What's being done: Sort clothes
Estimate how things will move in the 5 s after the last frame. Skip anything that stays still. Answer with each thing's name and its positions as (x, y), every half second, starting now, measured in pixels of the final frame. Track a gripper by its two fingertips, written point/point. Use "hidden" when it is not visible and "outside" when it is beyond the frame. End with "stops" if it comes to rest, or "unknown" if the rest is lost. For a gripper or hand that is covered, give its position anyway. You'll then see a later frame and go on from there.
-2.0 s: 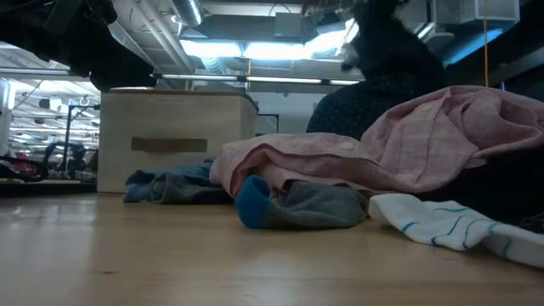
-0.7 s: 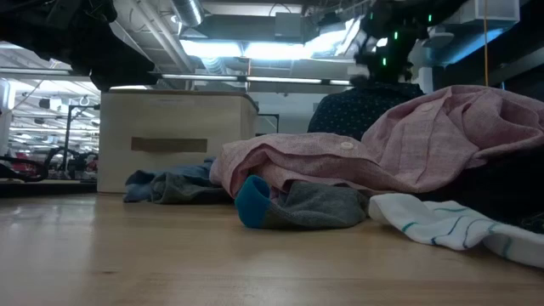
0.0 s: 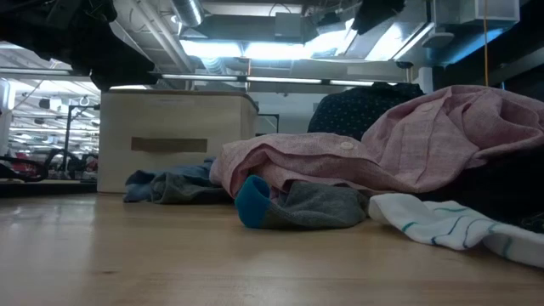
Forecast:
navy dotted garment: (367, 117) (367, 117) (367, 119) (371, 99) (375, 80) (379, 74) (384, 89) (388, 100) stops
robot's left gripper: (157, 78)/(154, 67) (158, 77)/(155, 66) (158, 78)/(155, 67) (158, 79)/(155, 68) (158, 78)/(156, 66) (158, 77)/(156, 66) (158, 77)/(156, 66) (158, 77)/(154, 66) (158, 76)/(154, 64) (159, 75)/(155, 63) (156, 89)/(152, 79)
robot's right gripper: (353, 30)/(358, 35) (377, 93)/(374, 86) (374, 129)/(370, 110) (377, 129)/(376, 123) (361, 41)/(361, 41) (380, 57)/(381, 56) (369, 85)/(379, 81) (349, 28)/(361, 29) (334, 40)/(336, 47) (333, 81)/(329, 87) (275, 88)/(277, 92)

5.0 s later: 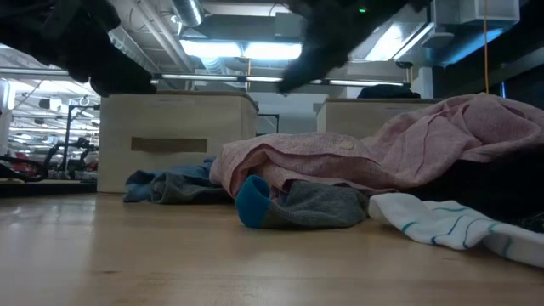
blue sock: (173, 180) (173, 180) (173, 180) (173, 181) (188, 153) (245, 86) (311, 51) (344, 83) (360, 98) stops
robot's left gripper: (156, 89)/(152, 79) (157, 123)/(160, 118) (153, 130)/(157, 126) (153, 130)/(157, 126) (153, 130)/(157, 126) (153, 130)/(157, 126) (153, 130)/(157, 126) (153, 130)/(157, 126) (153, 130)/(157, 126) (147, 137)/(150, 134) (136, 159)/(147, 159)
robot's right gripper: (275, 88)/(277, 92) (211, 90)/(225, 91) (199, 144)/(218, 144) (209, 163)/(214, 163) (216, 115)/(217, 115) (259, 34)/(260, 34) outside (352, 55)/(352, 54) (345, 95)/(348, 94) (330, 40)/(341, 43) (287, 41)/(295, 41)

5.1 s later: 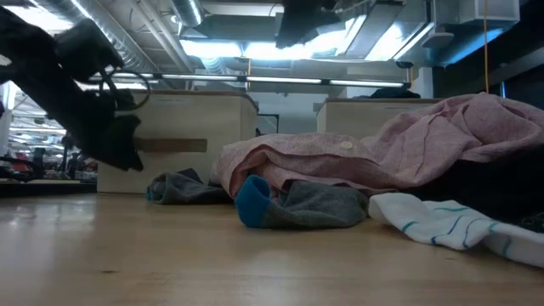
teal sock: (162, 192) (162, 192) (162, 192) (159, 192) (156, 192) (158, 193) (162, 192) (170, 163) (173, 124) (179, 108) (183, 101)
dark and teal sock with tag: (190, 181) (184, 179) (185, 177) (184, 177) (182, 178) (183, 178) (186, 175) (191, 170) stops
robot's left gripper: (131, 167)/(143, 168) (138, 189)/(149, 193) (137, 207)/(139, 203) (125, 181)/(130, 179) (140, 185)/(142, 187) (143, 194)/(143, 199) (155, 196)/(154, 198) (168, 156)/(168, 156) (159, 62)/(159, 61) (162, 67)/(162, 67) (162, 67)/(162, 67)
robot's right gripper: (280, 51)/(289, 48) (277, 71)/(284, 64) (276, 72)/(283, 66) (272, 73)/(278, 67) (269, 72)/(275, 67) (268, 92)/(274, 84) (268, 91)/(274, 84) (268, 92)/(274, 84) (231, 66)/(239, 64) (171, 79)/(188, 80) (178, 86)/(179, 86)

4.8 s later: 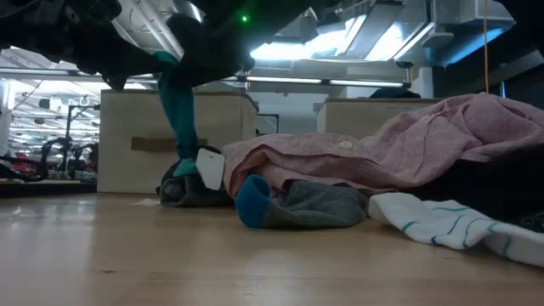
teal sock: (178, 108) (189, 92) (270, 87) (351, 82) hidden hidden hidden hidden hidden hidden hidden
dark and teal sock with tag: (194, 169) (194, 169) (194, 169) (194, 169) (194, 169) (194, 169) (194, 169) (192, 172) (191, 169) (219, 119) (307, 27)
robot's left gripper: (162, 67)/(162, 66) (162, 70)/(159, 65) (159, 86)/(153, 76) (160, 86)/(153, 76) (158, 90)/(152, 81) (158, 91)/(152, 81) (157, 95)/(151, 87) (156, 98)/(150, 90) (158, 101)/(154, 94) stops
robot's right gripper: (175, 85)/(183, 85) (194, 67)/(194, 67) (290, 29)/(291, 29) (348, 71)/(348, 70) (357, 110)/(358, 110) (346, 84)/(356, 82) (251, 50)/(259, 58) (195, 136)/(202, 129) (205, 164)/(206, 163) (225, 95)/(225, 94) (321, 2)/(321, 2)

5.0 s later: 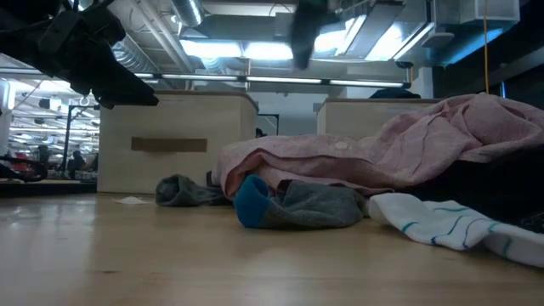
navy dotted garment: (390, 102) (390, 102) (394, 104) hidden hidden (400, 109) stops
dark and teal sock with tag: (307, 27) (338, 77) hidden hidden hidden hidden hidden hidden hidden hidden hidden
gray sock: (191, 193) (191, 193) (191, 193) (191, 193) (191, 193) (191, 193) (191, 193) (191, 193) (208, 194) stops
gray sock with blue toe: (298, 205) (298, 205) (298, 205) (298, 205) (298, 205) (298, 205) (298, 205) (305, 205) (327, 206) (353, 210) (353, 210)
pink button shirt: (396, 149) (396, 149) (396, 149) (396, 149) (396, 149) (396, 149) (396, 149) (399, 150) (407, 152) (411, 155) (411, 155)
white sock with teal stripes: (459, 228) (459, 228) (459, 228) (459, 228) (459, 228) (459, 228) (459, 228) (459, 228) (462, 227) (498, 225) (498, 225)
black garment: (491, 187) (491, 187) (491, 187) (491, 187) (491, 187) (491, 187) (491, 187) (492, 186) (501, 185) (512, 184) (512, 184)
robot's left gripper: (158, 101)/(154, 94) (159, 101)/(156, 95) (172, 91)/(173, 89) (178, 71)/(183, 71) (184, 80)/(185, 78) (183, 83)/(185, 81) (183, 84)/(185, 83) (183, 84)/(184, 83) (182, 90)/(183, 89) stops
robot's right gripper: (321, 2)/(321, 2) (358, 50)/(358, 50) (351, 110)/(351, 109) (351, 119)/(352, 118) (355, 107)/(364, 102) (332, 69)/(340, 67) (265, 109)/(273, 107) (231, 142)/(242, 137) (269, 193)/(272, 183) (263, 118)/(268, 115) (246, 165)/(259, 160)

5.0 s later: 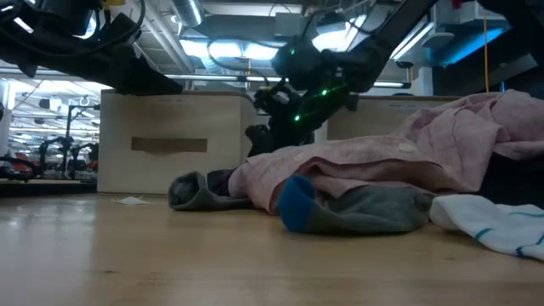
dark purple sock: (231, 182) (236, 177) (254, 136) (276, 78) hidden hidden hidden hidden hidden hidden hidden
robot's right gripper: (246, 165)/(259, 160) (247, 180)/(254, 177) (255, 128)/(256, 127) (330, 51)/(331, 50) (356, 87)/(357, 86) (354, 98)/(365, 96) (332, 69)/(340, 72) (277, 124)/(279, 123) (262, 95)/(259, 98) (311, 126)/(285, 128) (313, 235)/(291, 221)

